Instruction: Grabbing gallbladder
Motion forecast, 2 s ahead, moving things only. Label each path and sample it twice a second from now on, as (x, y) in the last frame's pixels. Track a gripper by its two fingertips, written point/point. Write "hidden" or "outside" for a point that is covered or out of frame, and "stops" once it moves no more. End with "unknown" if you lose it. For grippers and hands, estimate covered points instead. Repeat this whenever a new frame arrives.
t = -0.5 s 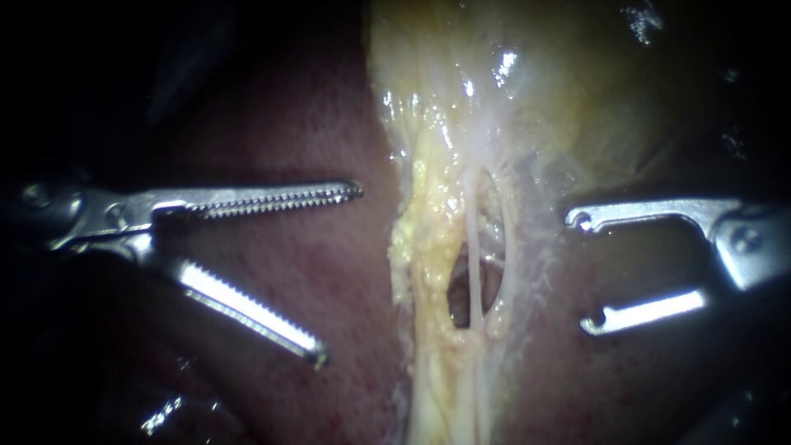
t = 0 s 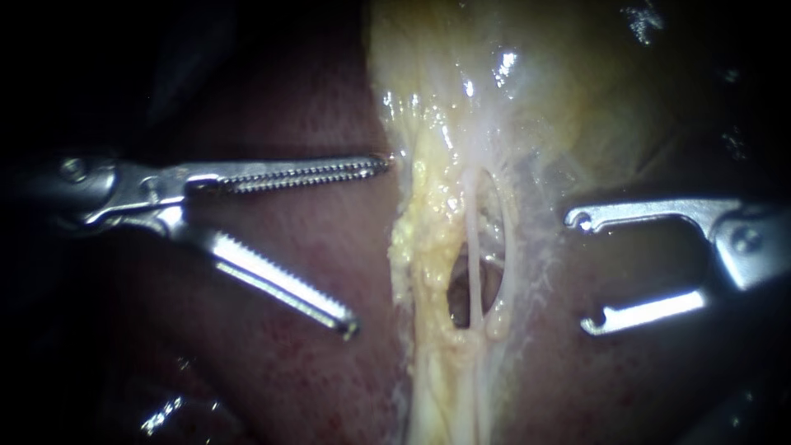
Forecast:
left gripper: (388, 163)/(355, 331) (418, 177)/(389, 318) (425, 208)/(409, 296) (426, 246)/(422, 256) (419, 245)/(415, 256)

